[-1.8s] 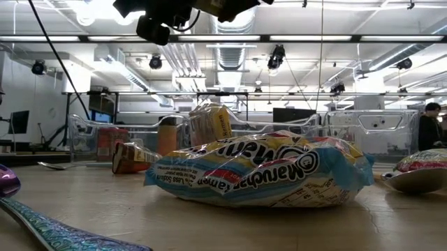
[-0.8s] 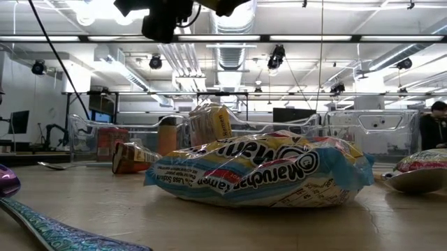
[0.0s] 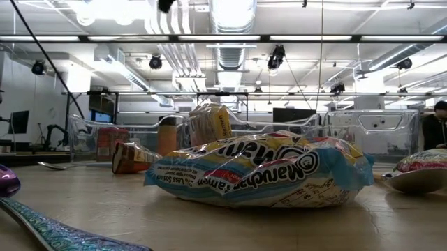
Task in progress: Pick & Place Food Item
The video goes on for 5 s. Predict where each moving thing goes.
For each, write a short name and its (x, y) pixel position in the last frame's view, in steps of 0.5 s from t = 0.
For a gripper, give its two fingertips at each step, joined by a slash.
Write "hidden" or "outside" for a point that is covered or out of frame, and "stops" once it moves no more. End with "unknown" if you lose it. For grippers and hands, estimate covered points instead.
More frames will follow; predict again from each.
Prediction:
yellow spice jar: hidden hidden hidden hidden hidden hidden hidden hidden hidden (152, 64) (143, 84)
robot's left gripper: outside outside outside outside outside outside outside outside outside (176, 39)/(182, 29) (149, 83)/(159, 77)

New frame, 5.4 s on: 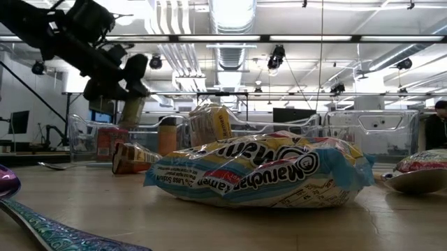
yellow spice jar: (133, 110) (138, 131) (141, 135) (144, 139) (145, 144) (145, 150) stops
orange snack packet: (135, 158) (135, 158) (135, 158) (135, 158) (135, 158) (135, 158) (135, 158) (135, 158) (135, 158) (135, 158) (135, 148)
robot's left gripper: (138, 99)/(149, 95) (143, 120)/(155, 117) (147, 130)/(159, 127) (147, 131)/(159, 129) (149, 131)/(165, 127) (163, 108)/(171, 98) (140, 85)/(143, 72) (129, 116)/(147, 101) (141, 153)/(160, 142) (145, 165)/(159, 159) (157, 157)/(157, 157)

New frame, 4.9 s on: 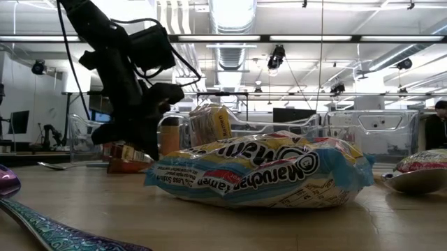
orange snack packet: (131, 159) (151, 102) (136, 109) (127, 116) (127, 121) (127, 127) (125, 136) (116, 144) (111, 146) (107, 147) (103, 148)
clear plastic bin: (129, 140) (129, 140) (129, 140) (129, 140) (130, 140) (130, 140) (127, 140) (124, 140) (121, 139) (119, 139) (117, 139)
red spice tin: (117, 144) (117, 144) (117, 144) (118, 144) (119, 144) (118, 144) (113, 144) (109, 144) (107, 144) stops
robot's left gripper: (155, 161)/(156, 161) (167, 104)/(167, 104) (141, 99)/(141, 99) (129, 104)/(130, 104) (130, 105)/(130, 105) (135, 120)/(135, 120) (131, 132)/(131, 132) (126, 139)/(126, 139) (123, 143)/(123, 143) (120, 144)/(120, 144) (118, 146)/(118, 146)

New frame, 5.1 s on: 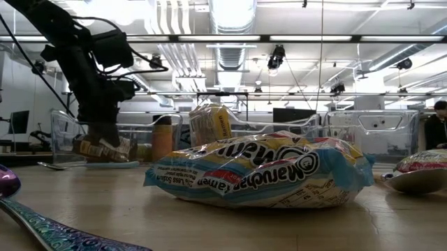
robot's left gripper: (118, 146)/(118, 146) (125, 134)/(131, 131) (125, 88)/(127, 82) (103, 92)/(88, 80) (85, 137)/(79, 134) (74, 148)/(75, 147) (98, 151)/(100, 151) (99, 152)/(98, 152) (97, 158)/(96, 158) (93, 163)/(91, 164) (91, 165)/(88, 167)

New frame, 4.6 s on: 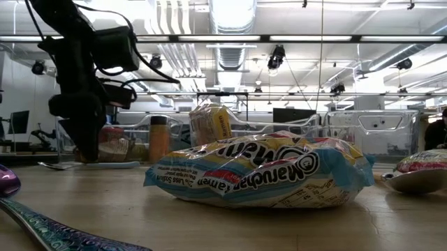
orange snack packet: (103, 151) (103, 151) (112, 152) (118, 152) stops
fork with light blue handle: (89, 165) (89, 165) (89, 165) (89, 165) (89, 165) (87, 166) (86, 166) (90, 155) (134, 93) (172, 41) (185, 25)
clear plastic bin: (121, 139) (121, 139) (130, 140) (136, 140) stops
red spice tin: (109, 144) (109, 144) (120, 144) (126, 144) stops
robot's left gripper: (91, 164)/(88, 165) (92, 165)/(89, 166) (120, 150)/(123, 150) (124, 150)/(128, 145) (99, 163)/(96, 164) (90, 172)/(87, 174) (85, 173)/(85, 174) (96, 158)/(96, 157) (148, 94)/(149, 92) (181, 49)/(183, 47) (197, 30)/(198, 27)

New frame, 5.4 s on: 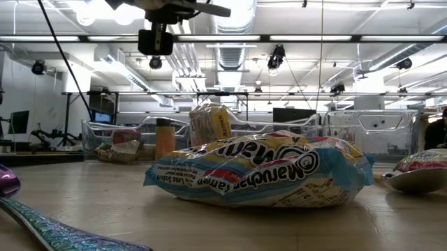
fork with light blue handle: (183, 6) hidden hidden hidden hidden hidden (320, 62) (343, 106) (345, 130) (340, 142) hidden
robot's left gripper: (192, 8)/(192, 5) outside outside outside outside outside (174, 8)/outside (170, 20)/(175, 5) stops
robot's right gripper: (235, 0)/outside (229, 1)/outside outside outside (246, 3)/(245, 3) (293, 13)/(293, 14) (332, 58)/(333, 59) (354, 106)/(356, 107) (342, 125)/(344, 125) (339, 143)/(341, 143) (336, 153)/(338, 153)

